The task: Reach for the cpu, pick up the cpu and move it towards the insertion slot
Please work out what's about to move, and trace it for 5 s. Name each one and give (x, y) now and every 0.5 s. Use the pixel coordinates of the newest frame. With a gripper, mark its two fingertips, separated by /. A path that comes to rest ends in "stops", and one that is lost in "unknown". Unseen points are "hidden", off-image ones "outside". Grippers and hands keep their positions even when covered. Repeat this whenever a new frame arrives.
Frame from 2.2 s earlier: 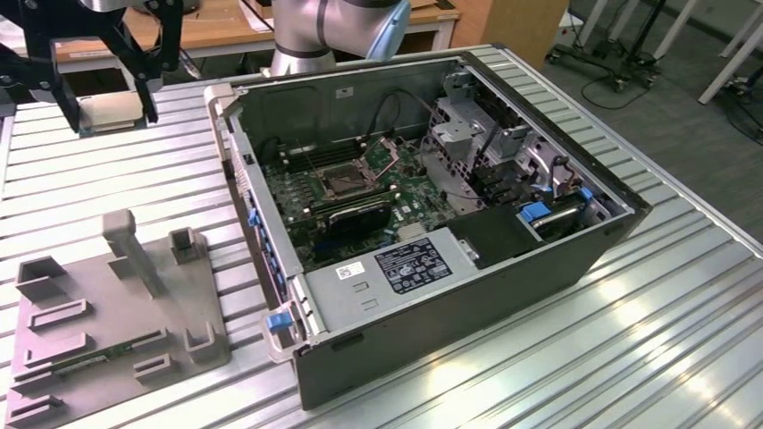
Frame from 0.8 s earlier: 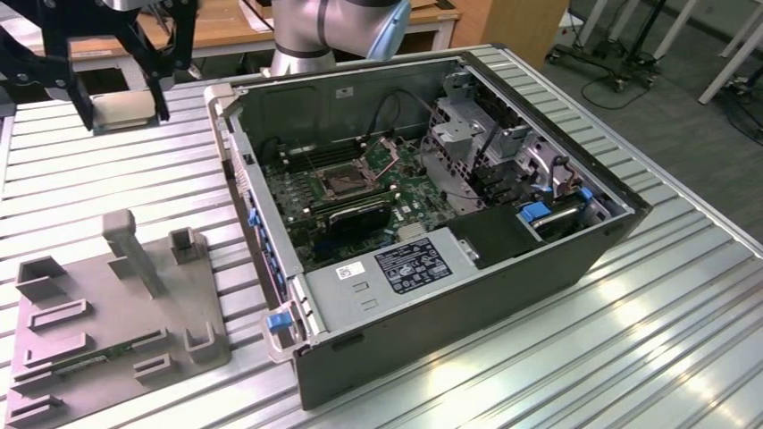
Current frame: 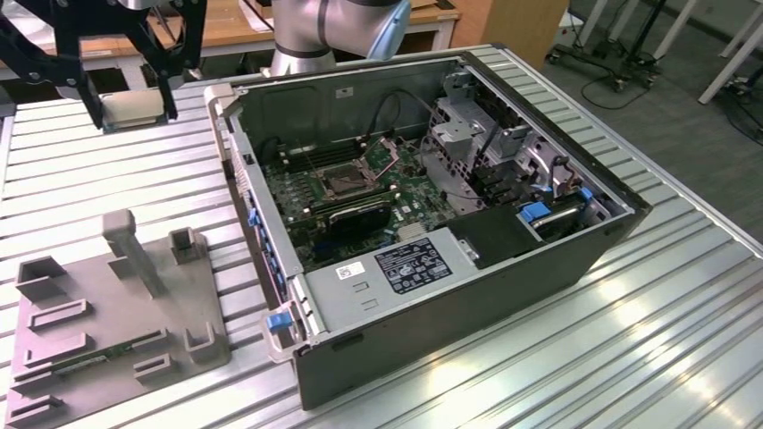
silver CPU chip: (134, 110) (139, 109) (144, 108) (150, 107) (155, 106) (159, 105) (164, 104) (168, 104) (173, 103) (178, 103) (182, 102)
gripper: (300, 172)/(251, 176) (304, 172)/(255, 175) (308, 172)/(260, 175) (312, 171)/(264, 174) (316, 171)/(268, 174) (319, 170)/(272, 174) (323, 170)/(275, 173) (326, 170)/(279, 173) (330, 169)/(283, 173) (334, 169)/(287, 172) (337, 169)/(291, 172)

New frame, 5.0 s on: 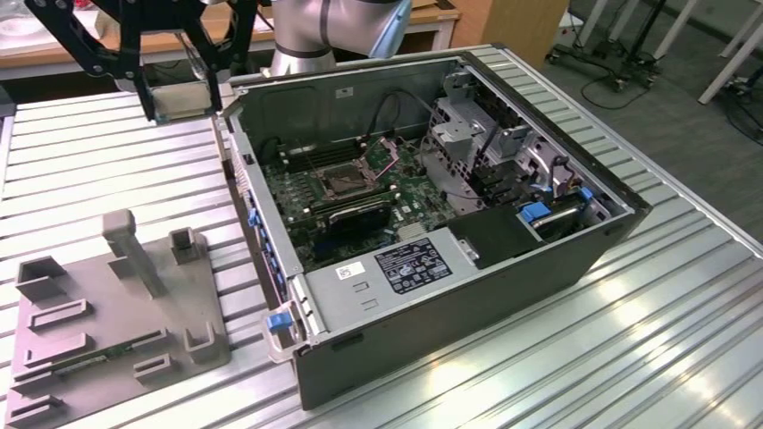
silver CPU chip: (182, 102) (187, 101) (191, 100) (195, 100) (199, 99) (201, 99) (202, 99) (203, 98) (207, 98) (215, 97) (222, 96)
gripper: (337, 169)/(291, 172) (341, 168)/(295, 171) (345, 168)/(298, 171) (348, 168)/(302, 171) (351, 167)/(305, 170) (353, 167)/(307, 170) (354, 167)/(308, 170) (354, 167)/(308, 170) (357, 167)/(312, 170) (363, 166)/(318, 169) (369, 166)/(324, 169)

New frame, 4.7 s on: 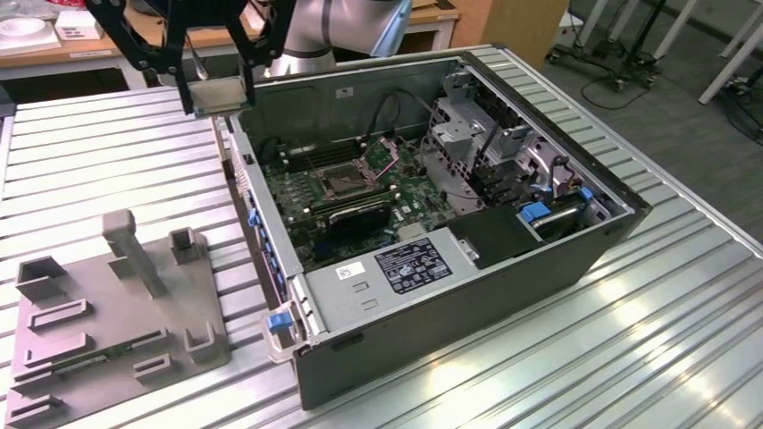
silver CPU chip: (218, 97) (224, 96) (231, 96) (237, 96) (243, 95) (253, 96) (264, 96) (273, 97) (280, 97) (287, 98) (293, 99)
gripper: (366, 166)/(321, 169) (372, 166)/(327, 168) (374, 166)/(330, 169) (378, 167)/(334, 170) (384, 168)/(341, 171) (394, 169)/(352, 172) (402, 169)/(360, 172) (409, 170)/(367, 173) (414, 171)/(373, 173) (420, 171)/(379, 174) (424, 172)/(383, 175)

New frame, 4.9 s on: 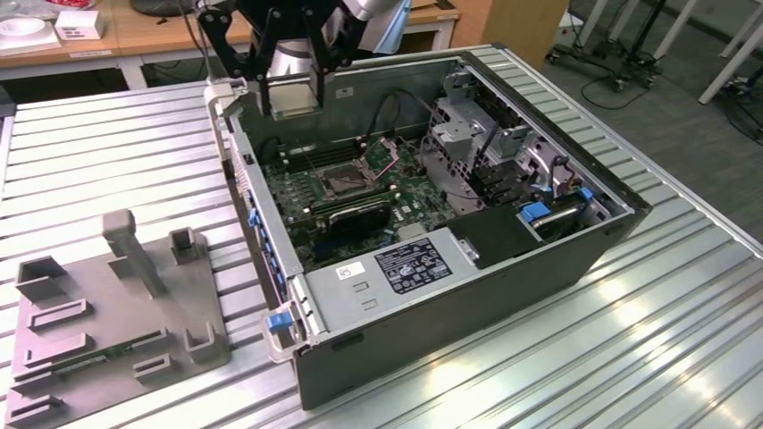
silver CPU chip: (292, 99) (298, 99) (303, 100) (309, 100) (312, 100) (313, 100) (314, 100) (319, 99) (325, 97) (331, 95) (336, 93)
gripper: (423, 172)/(382, 175) (427, 173)/(387, 175) (431, 173)/(392, 176) (436, 173)/(396, 176) (440, 173)/(401, 176) (441, 173)/(402, 176) (441, 173)/(402, 176) (442, 173)/(403, 176) (450, 173)/(411, 176) (454, 170)/(416, 172) (458, 167)/(420, 170)

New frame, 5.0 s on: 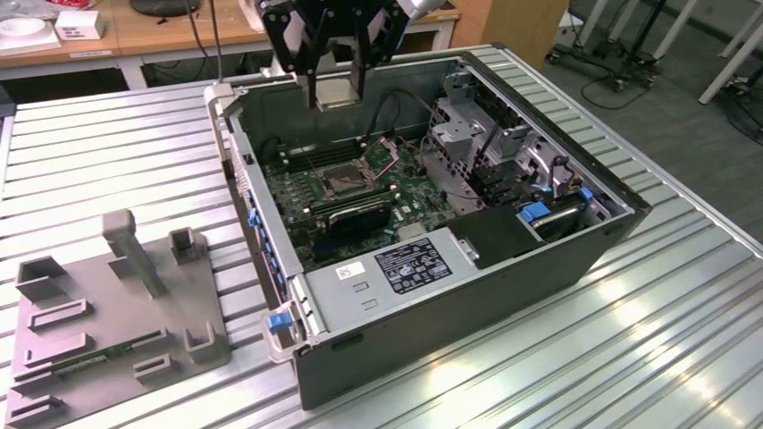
silver CPU chip: (336, 93) (338, 91) (340, 90) (341, 89) (341, 87) (340, 86) (338, 82) (336, 76) (336, 73) stops
gripper: (458, 167)/(420, 170) (460, 165)/(423, 167) (461, 163)/(424, 166) (462, 162)/(425, 164) (462, 160)/(426, 162) (461, 157)/(426, 160) (459, 153)/(424, 155) (456, 146)/(422, 148) (455, 141)/(422, 143) (459, 138)/(426, 140) (460, 139)/(428, 141)

